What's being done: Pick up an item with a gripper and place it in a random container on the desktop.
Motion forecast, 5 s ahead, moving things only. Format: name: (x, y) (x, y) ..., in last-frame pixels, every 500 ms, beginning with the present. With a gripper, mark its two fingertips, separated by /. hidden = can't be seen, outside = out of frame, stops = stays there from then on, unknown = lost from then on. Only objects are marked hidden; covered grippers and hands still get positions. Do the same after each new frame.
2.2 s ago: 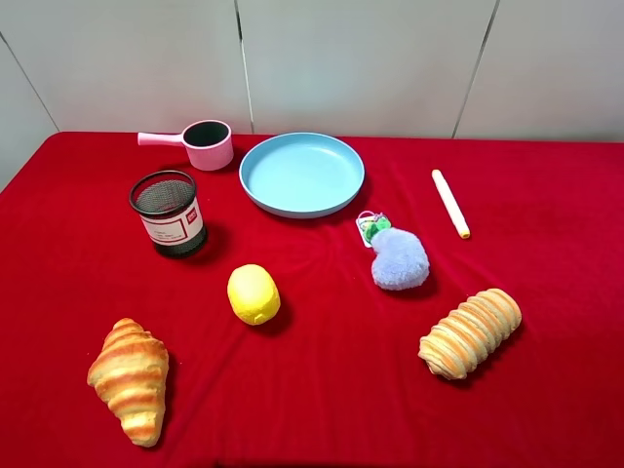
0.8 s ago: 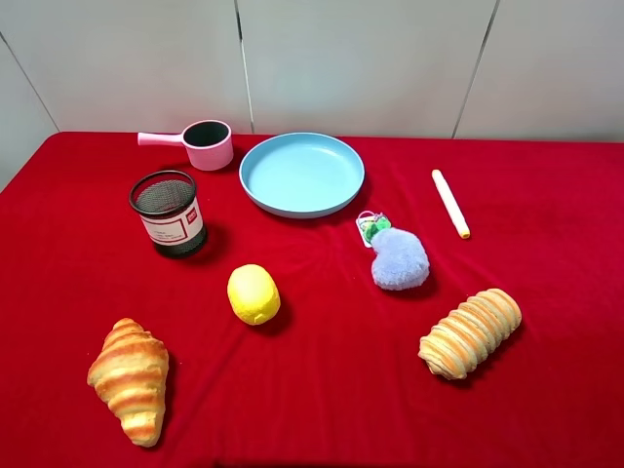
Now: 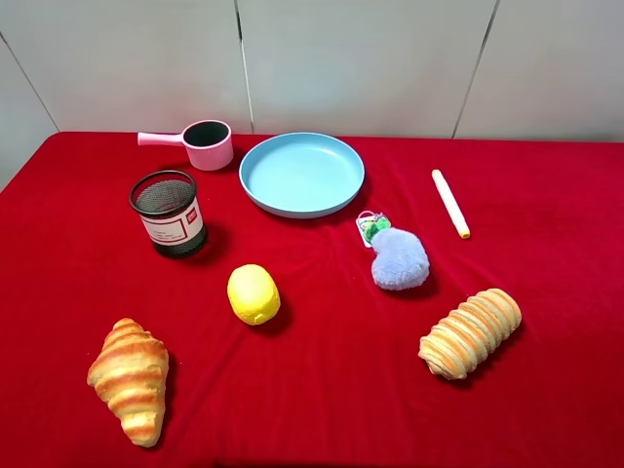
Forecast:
black robot gripper: outside (19, 253)/(0, 243) (91, 246)/(5, 231) (159, 269)/(66, 251) (218, 289)/(123, 269) (252, 298)/(164, 281) (275, 299)/(191, 290) (291, 298)/(212, 296) (297, 293)/(219, 297) (295, 298)/(220, 303) (290, 299)/(224, 304)

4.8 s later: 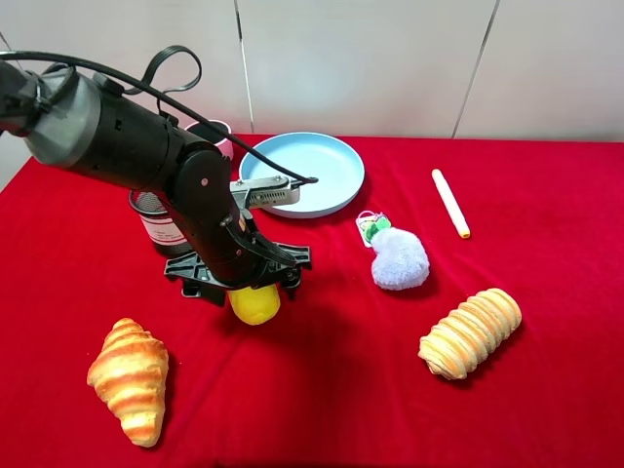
yellow lemon: (253, 294) (255, 296) (254, 294) (254, 283) (261, 260) (262, 240) (261, 192) (257, 149) (271, 145) (285, 150) (298, 156)
black robot gripper: (292, 298)/(222, 304) (285, 299)/(227, 304) (281, 297)/(228, 301) (282, 287)/(226, 288) (291, 268)/(232, 262) (292, 250)/(234, 241) (292, 202)/(234, 189) (286, 157)/(230, 147) (297, 153)/(246, 141) (308, 159)/(263, 145) (319, 164)/(280, 148)

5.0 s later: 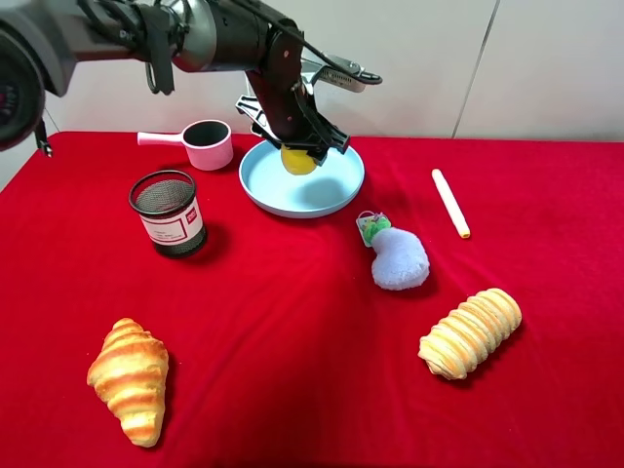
black robot gripper: (319, 164)/(280, 148) (324, 168)/(286, 153) (325, 169)/(287, 154) (329, 172)/(282, 152) (333, 171)/(275, 145) (329, 153)/(267, 128) (306, 131)/(231, 108) (300, 110)/(216, 89) (238, 127)/(121, 109) (174, 146)/(23, 131) (60, 205)/(0, 185)

